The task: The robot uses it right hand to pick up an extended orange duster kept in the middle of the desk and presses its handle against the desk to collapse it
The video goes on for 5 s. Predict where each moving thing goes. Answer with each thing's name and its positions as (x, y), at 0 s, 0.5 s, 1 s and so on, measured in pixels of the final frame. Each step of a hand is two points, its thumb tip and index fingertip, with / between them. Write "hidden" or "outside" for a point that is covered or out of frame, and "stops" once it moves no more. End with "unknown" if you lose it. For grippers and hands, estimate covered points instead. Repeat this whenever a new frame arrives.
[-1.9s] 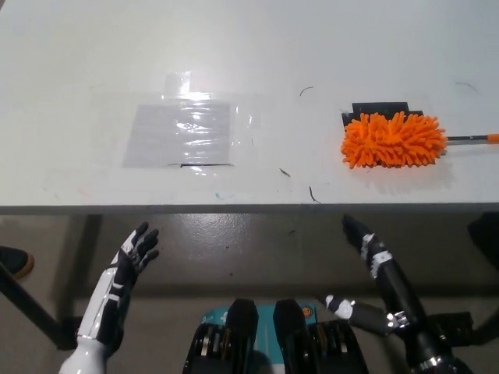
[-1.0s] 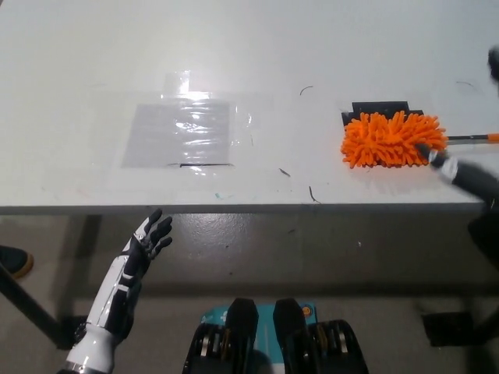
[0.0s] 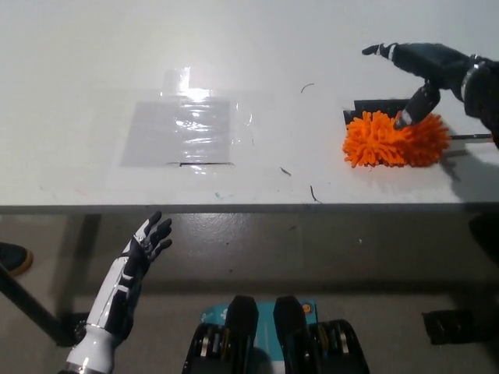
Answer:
orange duster: (407, 140) (407, 140) (407, 140) (407, 140) (402, 140) (403, 143) (411, 123) (419, 90) (415, 70) (413, 48) (416, 14)
left robot hand: (133, 239)/(159, 213) (134, 239)/(160, 213) (134, 239)/(161, 213) (134, 239)/(161, 213) (132, 238)/(157, 211) (131, 238)/(157, 212) (129, 233)/(155, 208) (129, 227)/(154, 200) (129, 230)/(154, 204) (129, 233)/(154, 207) (129, 237)/(154, 211)
right robot hand: (396, 126)/(363, 52) (399, 151)/(369, 89) (405, 153)/(379, 94) (392, 164)/(364, 108) (385, 159)/(372, 101) (382, 150)/(370, 87) (383, 111)/(381, 55) (402, 42)/(396, 17) (416, 16)/(426, 6) (424, 0)/(444, 0) outside

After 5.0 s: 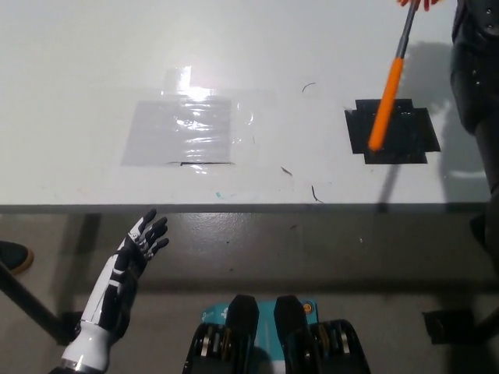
orange duster: (416, 14) (404, 12) (390, 12) (384, 8) (377, 2) (384, 5) (376, 41) (371, 65) (377, 59) (341, 81) (341, 81)
left robot hand: (129, 237)/(154, 211) (129, 238)/(154, 213) (128, 242)/(153, 217) (128, 246)/(153, 221) (129, 249)/(154, 224) (130, 255)/(156, 229) stops
right robot hand: outside outside outside outside outside outside (373, 0)/(388, 0) (367, 37)/(378, 0) (384, 56)/(396, 15) (374, 2)/(393, 0) outside

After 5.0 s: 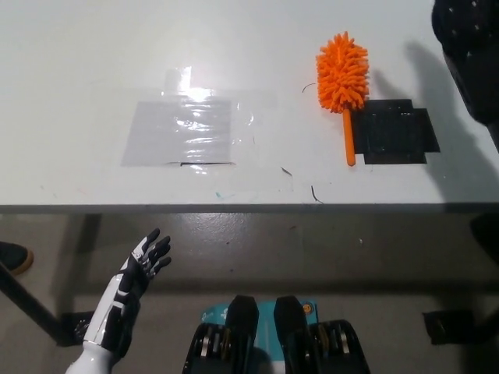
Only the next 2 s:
left robot hand: (132, 256)/(157, 230) (133, 256)/(158, 231) (134, 245)/(160, 221) (134, 223)/(160, 197) (135, 221)/(161, 195)
right robot hand: outside (354, 12)/(437, 0) (355, 164)/(431, 34) (331, 247)/(380, 143) (325, 297)/(359, 210)

